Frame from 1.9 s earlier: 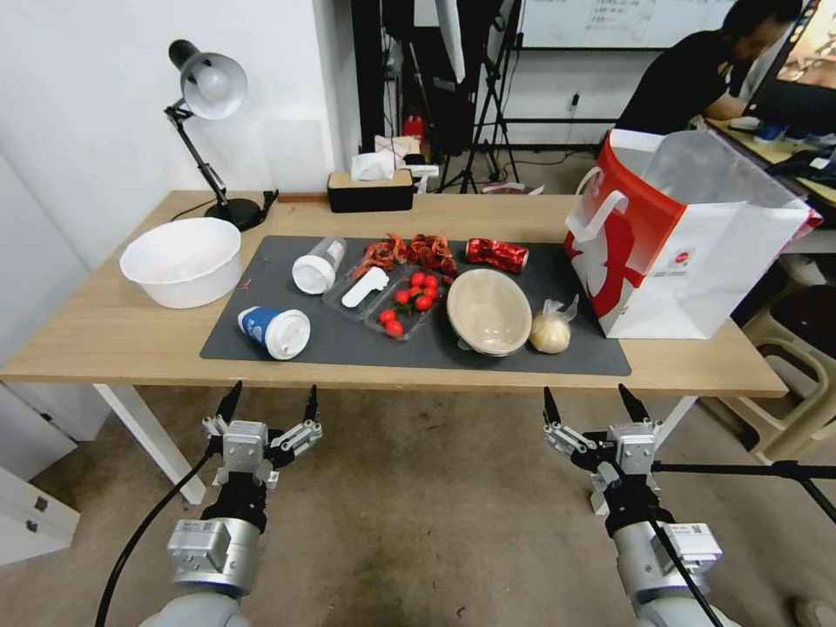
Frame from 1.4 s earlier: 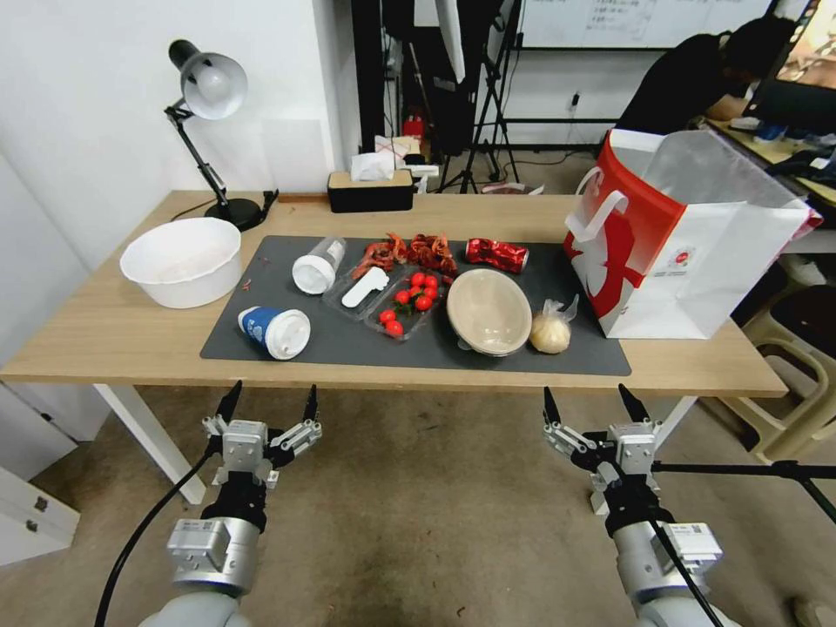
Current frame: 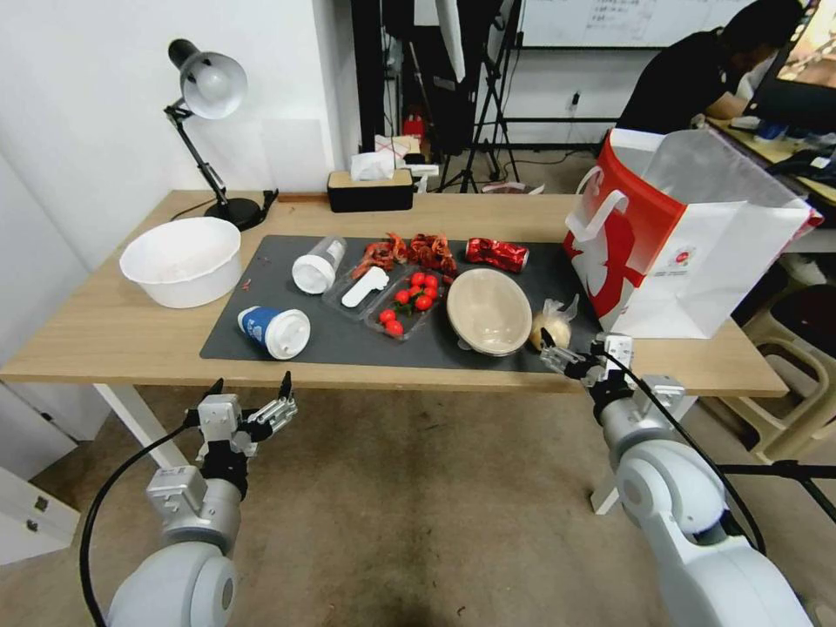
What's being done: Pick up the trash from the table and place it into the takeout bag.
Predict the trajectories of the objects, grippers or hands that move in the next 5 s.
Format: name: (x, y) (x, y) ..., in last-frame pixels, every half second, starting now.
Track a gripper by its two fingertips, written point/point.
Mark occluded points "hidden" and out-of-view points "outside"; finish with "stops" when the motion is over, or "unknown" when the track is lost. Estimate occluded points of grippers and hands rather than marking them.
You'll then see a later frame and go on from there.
bun in plastic bag: (551, 329) (556, 325) (559, 315) (563, 304) (600, 266) (660, 210) (720, 155) hidden hidden hidden hidden
robot's right gripper: (602, 332)/(546, 327) (583, 332)/(534, 328) (565, 324)/(540, 322) (560, 324)/(557, 324) (586, 224)/(582, 224) (752, 98)/(748, 97) (741, 148)/(731, 144) (759, 161)/(713, 144) (773, 177)/(703, 157) (756, 118)/(692, 94) (632, 285)/(560, 295)

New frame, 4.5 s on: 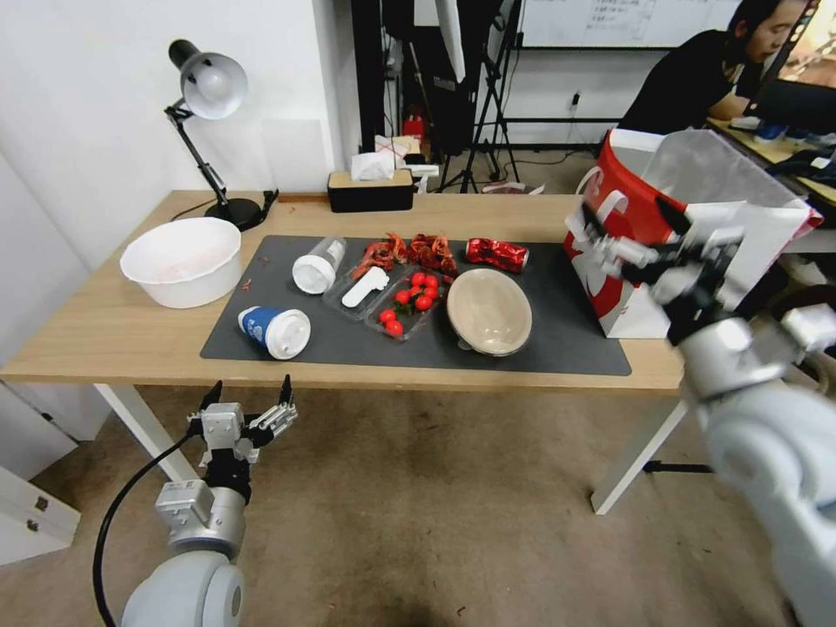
beige paper bowl: (489, 312) (489, 312) (489, 312) (489, 312) (489, 312) (489, 312) (484, 307) (500, 277) (522, 242) (543, 206) (669, 149)
robot's right gripper: (756, 118)/(692, 94) (632, 285)/(560, 295) (621, 380)/(552, 382) (620, 381)/(551, 382) (611, 361)/(550, 353) (526, 352)/(487, 335) (512, 352)/(493, 341) (508, 348)/(505, 347) (518, 341)/(518, 341) (553, 286)/(553, 286) (749, 155)/(748, 155)

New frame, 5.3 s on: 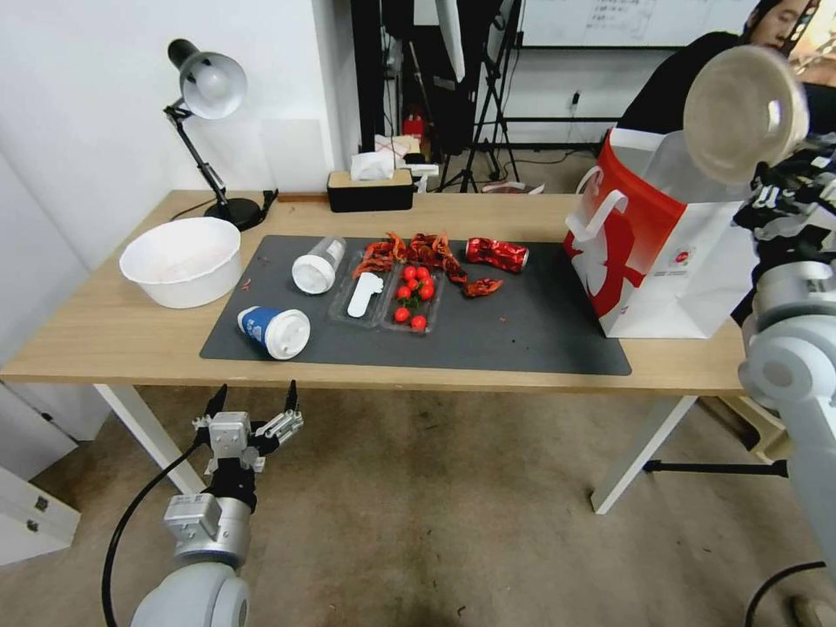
robot's right gripper: (774, 162)/(774, 162) (777, 175)/(756, 168) (746, 155)/(697, 137) (667, 235)/(600, 235) (636, 328)/(566, 334) (604, 397)/(539, 401) (603, 415)/(539, 418) (599, 404)/(536, 407) (586, 351)/(525, 351) (568, 296)/(515, 285) (534, 243)/(484, 229)

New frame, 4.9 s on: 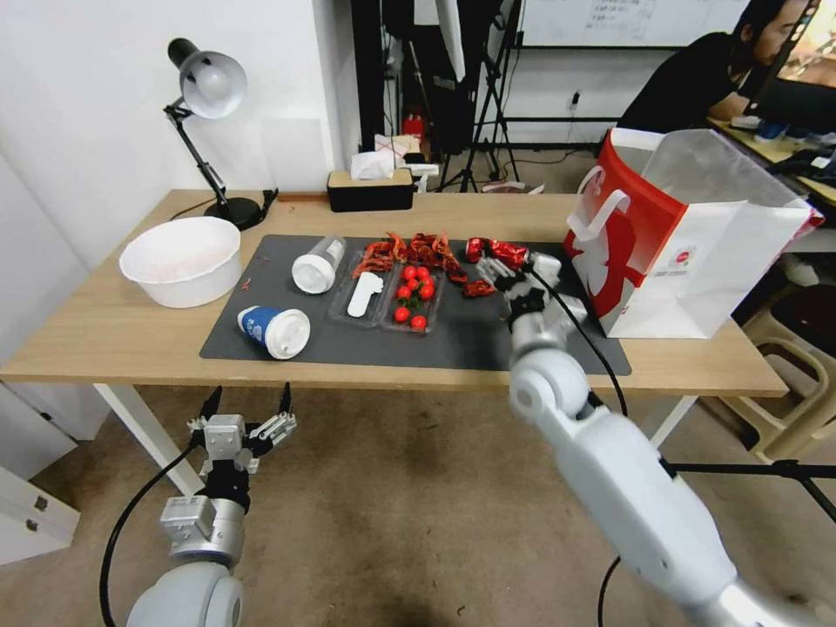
crushed red can: (496, 255) (496, 255) (496, 255) (496, 255) (496, 255) (496, 255) (496, 255) (496, 254) (496, 254) (496, 254) (493, 224)
robot's left gripper: (223, 388)/(288, 385) (222, 390)/(287, 386) (222, 391)/(287, 387) (228, 392)/(292, 388) (227, 393)/(291, 390) (230, 394)/(294, 390) (230, 395)/(294, 391) (233, 396)/(296, 393) stops
robot's right gripper: (537, 253)/(488, 238) (529, 215)/(479, 207) (494, 210)/(447, 221) (508, 206)/(465, 227) (492, 203)/(461, 234) (501, 208)/(479, 244) (495, 215)/(473, 250) (496, 223)/(476, 257) (494, 232)/(473, 265) (491, 237)/(476, 262) (492, 242)/(486, 251)

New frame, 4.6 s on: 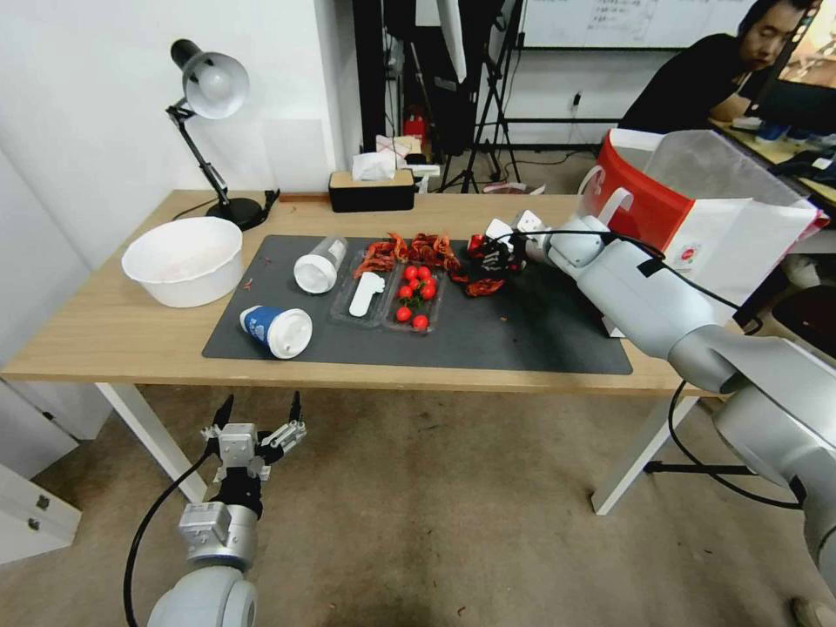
crushed red can: (496, 253) (492, 217) (487, 181) (583, 110) (654, 107) hidden hidden hidden hidden hidden hidden
robot's left gripper: (234, 397)/(298, 393) (238, 397)/(301, 393) (241, 396)/(304, 393) (247, 395)/(309, 394) stops
robot's right gripper: (491, 240)/(478, 260) (489, 237)/(484, 246) (474, 180)/(466, 188) (583, 74)/(569, 81) (682, 74)/(664, 82) (717, 76)/(667, 98) (693, 59)/(617, 84) (617, 65)/(551, 84) (585, 129)/(524, 153) (600, 279)/(531, 298) (616, 378)/(547, 385)

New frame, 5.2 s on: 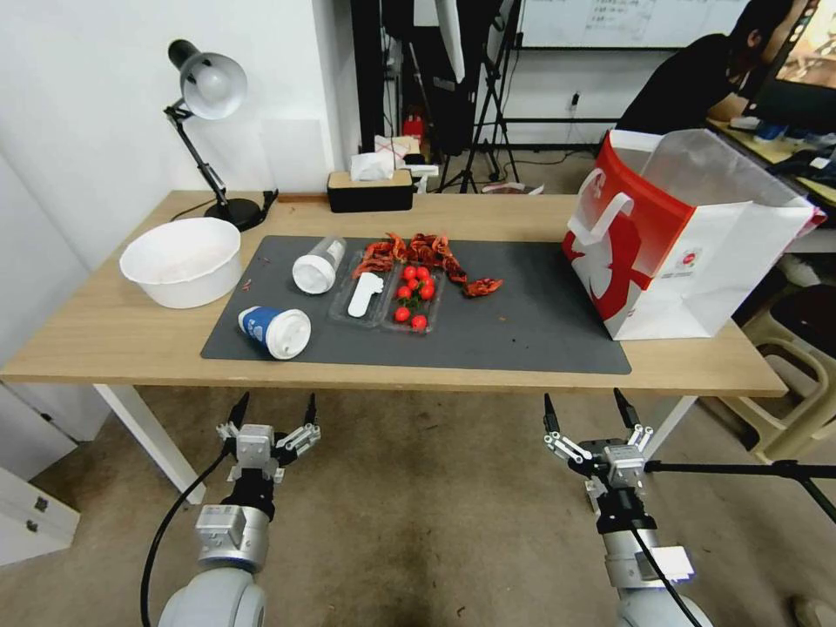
blue paper cup with white lid: (274, 330) (274, 330) (274, 330) (274, 330) (274, 330) (276, 330) (274, 327) (273, 323) (274, 317) (283, 303) (321, 271)
robot's left gripper: (250, 394)/(313, 396) (250, 379)/(313, 381) (247, 365)/(310, 366) (251, 351)/(313, 349) (249, 333)/(307, 333) (254, 333)/(311, 333) (261, 331)/(303, 331) (266, 333)/(293, 332) (273, 332)/(279, 332) (278, 326)/(284, 326) (306, 288)/(312, 289)

